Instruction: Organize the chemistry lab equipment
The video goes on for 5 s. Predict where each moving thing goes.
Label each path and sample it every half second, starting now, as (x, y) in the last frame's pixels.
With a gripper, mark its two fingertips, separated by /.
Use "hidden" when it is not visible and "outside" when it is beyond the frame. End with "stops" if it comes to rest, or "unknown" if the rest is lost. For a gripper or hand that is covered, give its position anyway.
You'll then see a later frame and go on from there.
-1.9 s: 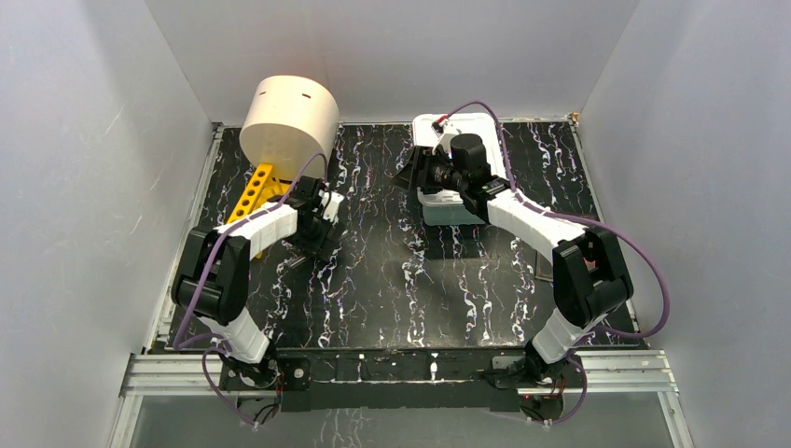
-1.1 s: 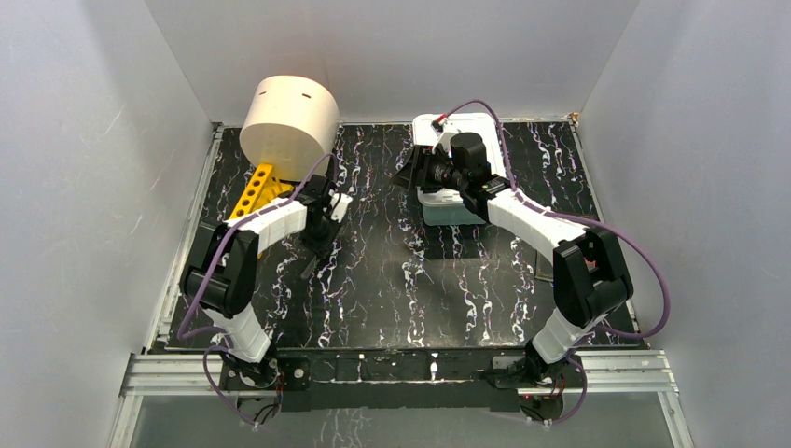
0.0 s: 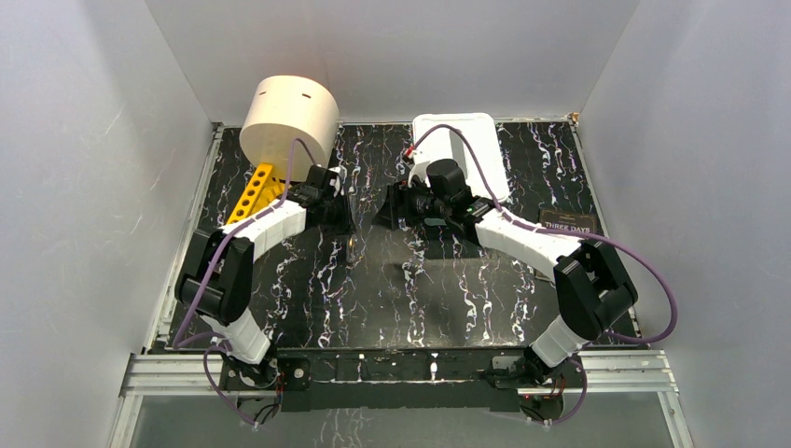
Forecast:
clear glass test tube: (350, 246) (357, 235) (365, 225) (368, 219) (368, 215) (367, 213) (365, 208) (361, 205) (359, 202) stops
robot's left gripper: (350, 232)/(355, 231) (354, 222)/(360, 220) (358, 217)/(363, 214) (360, 210)/(364, 207) (360, 208)/(365, 204) (356, 207)/(367, 200) (345, 199)/(364, 187) (346, 190)/(359, 181) (344, 181)/(353, 175) stops
robot's right gripper: (373, 220)/(391, 213) (370, 233)/(388, 228) (361, 232)/(378, 230) (357, 229)/(372, 229) (356, 229)/(364, 228) stops

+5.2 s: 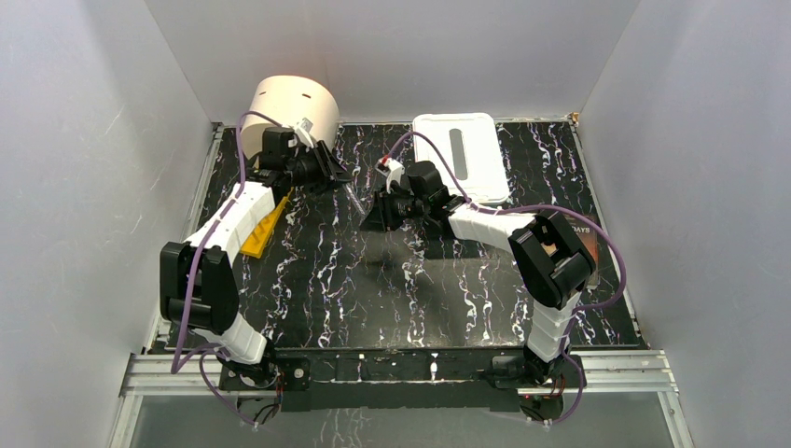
clear glass test tube: (355, 199) (354, 200) (354, 202) (347, 200) (309, 189) (273, 180) (242, 174) (240, 175) (242, 178) (246, 181) (251, 185)
robot's left gripper: (344, 183)/(352, 178) (343, 183)/(349, 179) (347, 188)/(351, 185) (339, 185)/(344, 183) (288, 167)/(295, 165) (243, 153)/(250, 151) (219, 151)/(226, 148) (222, 158)/(229, 155) (226, 160)/(233, 158) (230, 167)/(236, 164) (233, 170)/(240, 168)
robot's right gripper: (360, 226)/(363, 224) (364, 230)/(366, 228) (365, 231)/(367, 229) (360, 230)/(372, 220) (361, 213)/(374, 203) (364, 213)/(376, 203) (368, 213)/(381, 204) (370, 212)/(382, 202) (374, 215)/(387, 206) stops

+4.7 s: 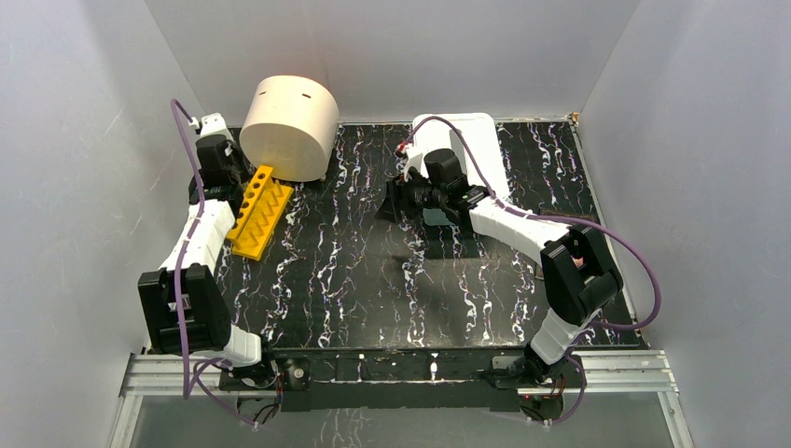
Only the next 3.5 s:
robot's left gripper: (230, 166)/(237, 164) (233, 170)/(241, 168) (237, 179)/(245, 177) (231, 177)/(253, 171) (207, 157)/(243, 146) (238, 184)/(270, 162) (222, 202)/(261, 181) (189, 210)/(234, 187)
robot's right gripper: (376, 214)/(389, 207) (380, 214)/(393, 206) (381, 211)/(394, 204) (381, 211)/(394, 204) (383, 207)/(397, 201) (409, 181)/(440, 176) (485, 168)/(527, 170) (541, 178)/(587, 185)

